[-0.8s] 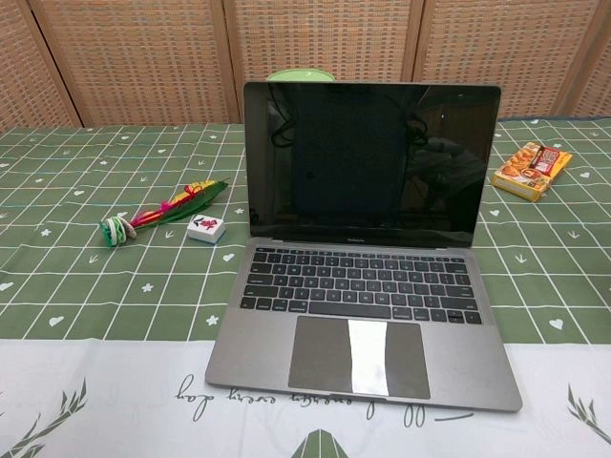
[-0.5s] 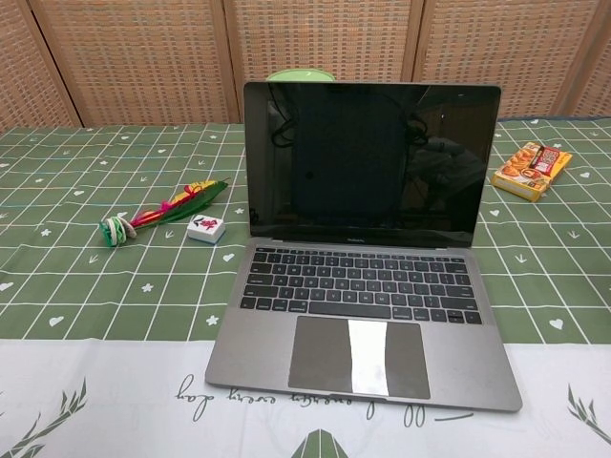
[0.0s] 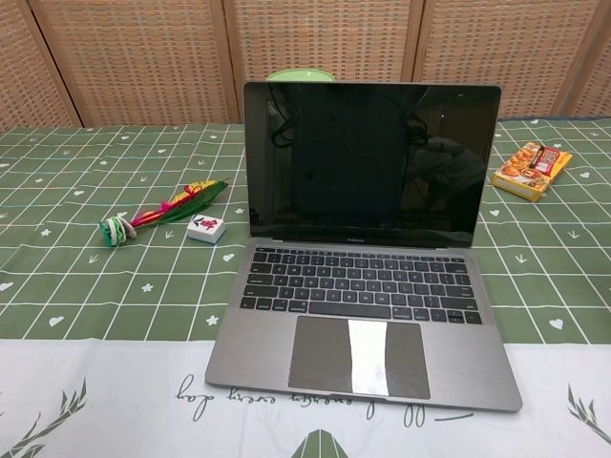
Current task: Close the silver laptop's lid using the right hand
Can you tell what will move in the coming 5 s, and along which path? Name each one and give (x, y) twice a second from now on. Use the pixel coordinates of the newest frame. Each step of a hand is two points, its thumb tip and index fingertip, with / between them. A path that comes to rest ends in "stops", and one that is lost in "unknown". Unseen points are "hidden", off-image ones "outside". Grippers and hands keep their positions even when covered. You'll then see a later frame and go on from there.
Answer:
silver laptop: (365, 248) (365, 248) (365, 248) (365, 248) (365, 248) (364, 249) (363, 252) (363, 258) (363, 266) (364, 278) (363, 296)
black five-fingered robot hand: outside outside (559, 122)/(557, 69) (527, 125)/(527, 78) (493, 127)/(496, 85) (479, 127)/(481, 88) (472, 124)/(471, 91) (470, 123)/(459, 95) (466, 134)/(444, 106) (459, 142)/(431, 122) (453, 156)/(418, 142)

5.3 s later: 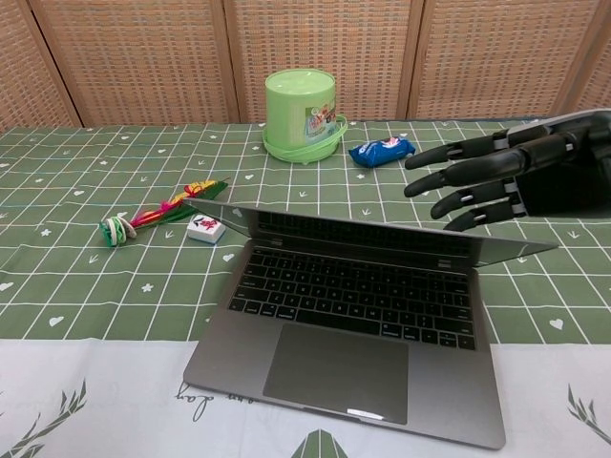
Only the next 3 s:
silver laptop: (362, 311) (357, 335) (355, 337) stops
black five-fingered robot hand: (445, 177)/(406, 165) (425, 236)/(385, 219) (414, 282)/(375, 260) (411, 310)/(377, 285) (423, 307)/(382, 266) (493, 288)/(441, 194) (573, 281)/(518, 142)

